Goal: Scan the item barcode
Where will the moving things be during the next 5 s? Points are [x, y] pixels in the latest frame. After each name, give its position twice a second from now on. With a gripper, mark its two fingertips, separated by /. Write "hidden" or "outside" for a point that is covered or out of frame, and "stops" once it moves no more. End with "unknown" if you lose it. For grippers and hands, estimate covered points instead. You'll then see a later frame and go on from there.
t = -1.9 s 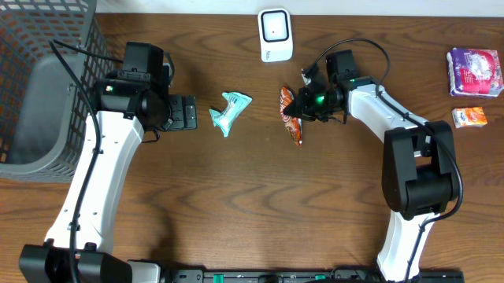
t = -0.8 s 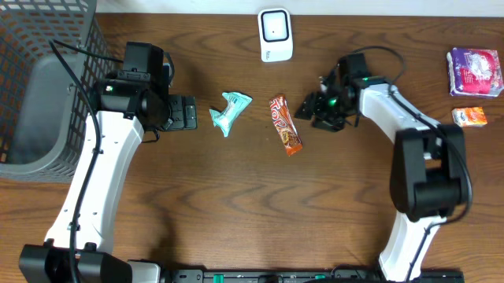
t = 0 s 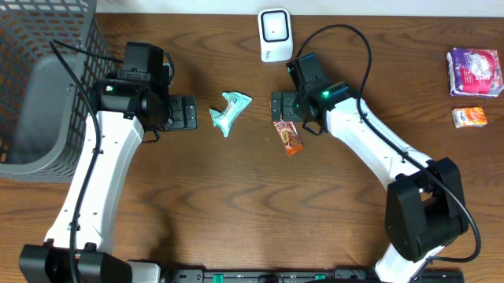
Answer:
red-orange candy bar: [285, 125] [285, 125] [285, 125] [285, 125] [285, 125] [286, 123] [287, 122] [286, 110] [280, 60] [280, 36] [280, 36]
right gripper: [275, 109]/[302, 111] [273, 110]/[300, 110] [270, 116]/[296, 112] [271, 121]/[295, 115] [272, 124]/[294, 117] [276, 124]/[293, 118] [279, 122]/[293, 118] [280, 110]/[292, 108] [273, 70]/[286, 69] [273, 47]/[285, 47] [274, 44]/[286, 43]

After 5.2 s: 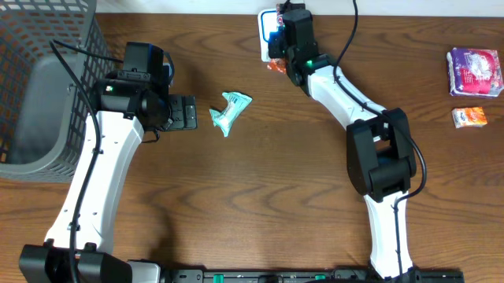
red-orange candy bar: [280, 38] [281, 39] [312, 37] [386, 38] [431, 76] [443, 99] stops
right gripper: [273, 45]/[286, 44] [275, 46]/[287, 45] [304, 43]/[317, 43] [376, 40]/[389, 42] [420, 72]/[438, 72] [421, 77]/[448, 77] [356, 73]/[380, 74] [289, 77]/[311, 80] [257, 88]/[280, 95] [225, 99]/[249, 109] [226, 99]/[246, 110]

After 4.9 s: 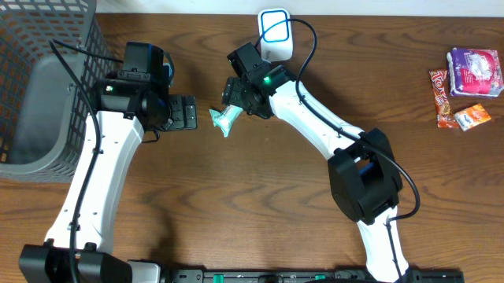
teal wrapped packet: [230, 112] [230, 112] [230, 117] [239, 115] [258, 121] [262, 118] [280, 99] [259, 35] [273, 17] [287, 13] hidden
right gripper: [226, 97]/[248, 109] [226, 106]/[239, 114] [227, 111]/[236, 116] [239, 108]/[244, 114] [261, 113]/[266, 121] [262, 111]/[268, 118] [276, 90]/[286, 94] [253, 42]/[264, 42] [266, 27]/[278, 26] [280, 23]/[291, 23] [338, 33]/[349, 33]

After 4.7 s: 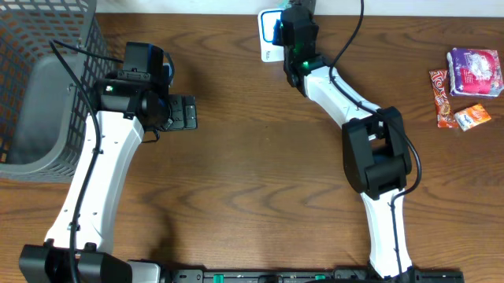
teal wrapped packet: [290, 13] hidden hidden [477, 127] [471, 134] [466, 137] [466, 133] [467, 128] stops
small orange packet: [472, 117] hidden hidden [472, 117] [472, 117] [472, 117] [471, 114] [468, 107] stops
right gripper: [283, 22]/[295, 22] [374, 41]/[386, 41] [441, 71]/[452, 72] [471, 118]/[481, 123] [468, 127]/[477, 133] [465, 131]/[473, 139] [462, 124]/[473, 136] [460, 113]/[476, 137] [490, 96]/[499, 138] [463, 129]/[492, 180] [429, 159]/[459, 179]

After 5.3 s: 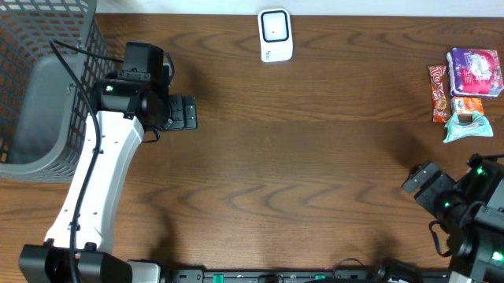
right gripper: [406, 186]/[425, 167] [401, 183]/[417, 164] [396, 180]/[409, 160] [396, 180]/[409, 160] [390, 182]/[401, 161] [370, 189]/[369, 163] [368, 190]/[367, 163] [371, 195]/[369, 166] [364, 205]/[362, 170] [349, 185]/[381, 168] [345, 172]/[390, 160]

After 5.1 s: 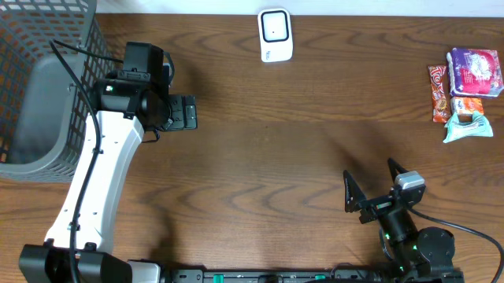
right gripper: [345, 171]/[390, 159] [346, 167]/[395, 153] [348, 165]/[396, 154] [351, 164]/[397, 156] [353, 162]/[400, 157] stops

